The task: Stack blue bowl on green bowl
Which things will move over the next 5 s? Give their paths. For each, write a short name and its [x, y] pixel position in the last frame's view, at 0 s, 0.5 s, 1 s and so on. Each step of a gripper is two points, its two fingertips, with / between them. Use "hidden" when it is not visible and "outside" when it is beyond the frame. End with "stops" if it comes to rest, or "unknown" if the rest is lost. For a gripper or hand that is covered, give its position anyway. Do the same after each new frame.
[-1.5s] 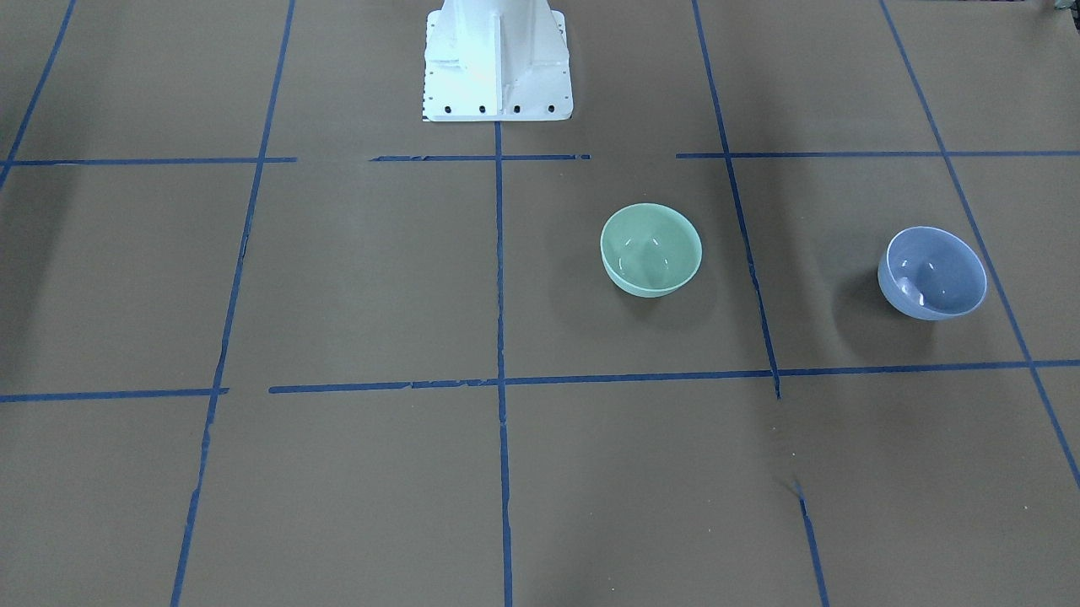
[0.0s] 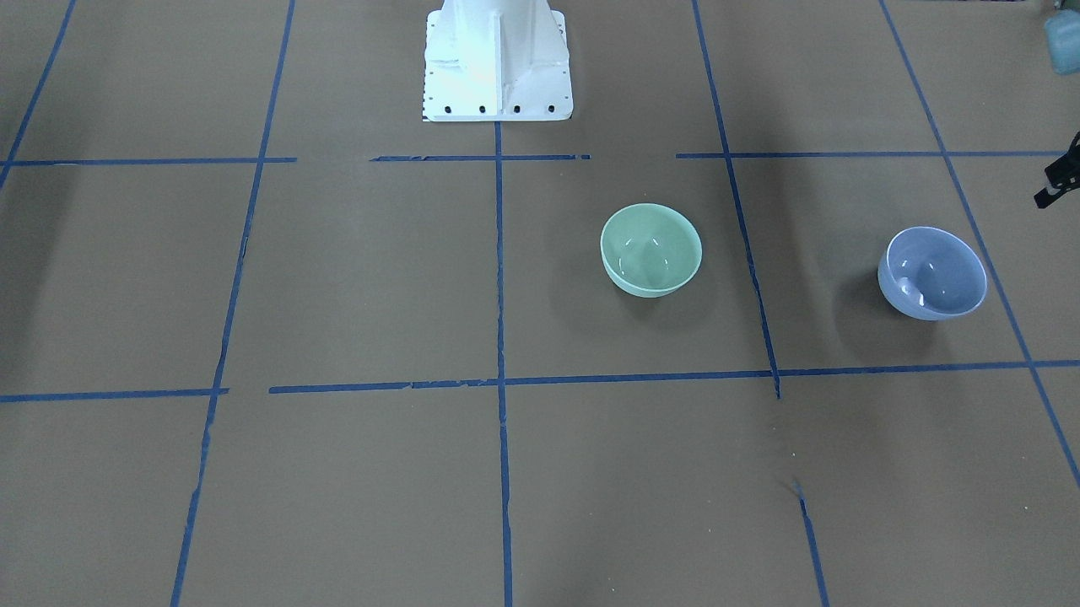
blue bowl: [931, 273] [931, 273] [931, 273] [927, 270] [923, 266] [917, 262] [859, 251] [801, 240] [743, 229] [695, 237] [663, 241]
robot's left gripper: [1070, 227]/[1012, 225] [1033, 253]/[981, 254] [989, 261]/[940, 262] [969, 262]/[941, 263] [970, 261]/[942, 262] [957, 262]/[950, 262] [941, 245]/[939, 245] [897, 222]/[894, 223] [776, 223]/[774, 224] [713, 234]/[711, 235] [698, 230]/[696, 231]

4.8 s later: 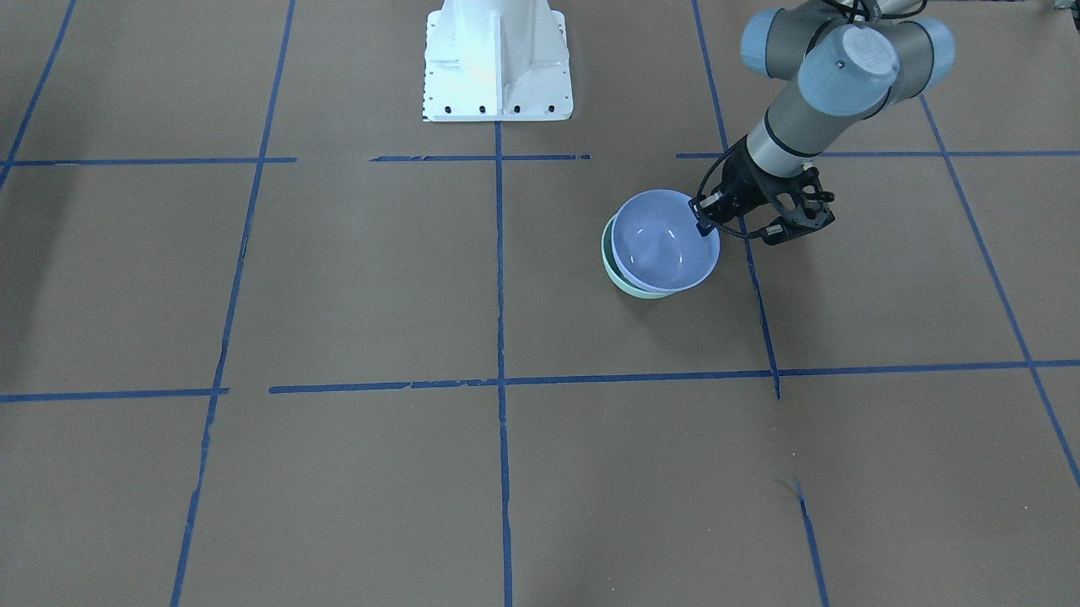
robot's left gripper: [702, 232]/[700, 233] [696, 230]/[693, 230] [697, 227]/[686, 230] [717, 213]/[677, 224] [837, 225]/[780, 229] [1000, 222]/[935, 213] outside outside stops

